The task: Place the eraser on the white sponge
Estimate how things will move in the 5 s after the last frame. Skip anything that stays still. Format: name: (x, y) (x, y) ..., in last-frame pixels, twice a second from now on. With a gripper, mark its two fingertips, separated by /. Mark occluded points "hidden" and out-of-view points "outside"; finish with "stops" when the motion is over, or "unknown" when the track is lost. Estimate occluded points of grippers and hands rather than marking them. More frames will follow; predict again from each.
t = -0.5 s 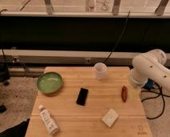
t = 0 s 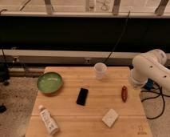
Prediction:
robot's right gripper: (132, 99)/(127, 80) (132, 99)/(127, 80) (128, 99)/(122, 80) (125, 98)/(119, 79) (120, 98)/(113, 79) (116, 97)/(108, 79) (114, 97)/(104, 79) (111, 97)/(100, 80) (109, 97)/(97, 80) (106, 97)/(93, 81) (103, 97)/(90, 82)

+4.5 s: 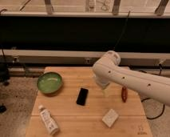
robot's right gripper: (106, 97)/(93, 81) (103, 97)/(90, 82) (100, 97)/(87, 83) (98, 97)/(85, 84) (97, 97)/(83, 85) (97, 97)/(81, 86) (96, 97)/(80, 88) (95, 98)/(79, 89) (94, 98)/(78, 90) (94, 99)/(77, 92) (93, 100)/(76, 93)

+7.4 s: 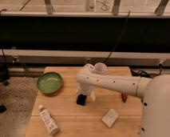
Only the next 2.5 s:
robot's right gripper: (92, 102)/(76, 97) (93, 102)/(76, 97) (91, 102)/(74, 97) (90, 99)/(74, 96) (86, 98)/(78, 96) (83, 96)/(82, 96)

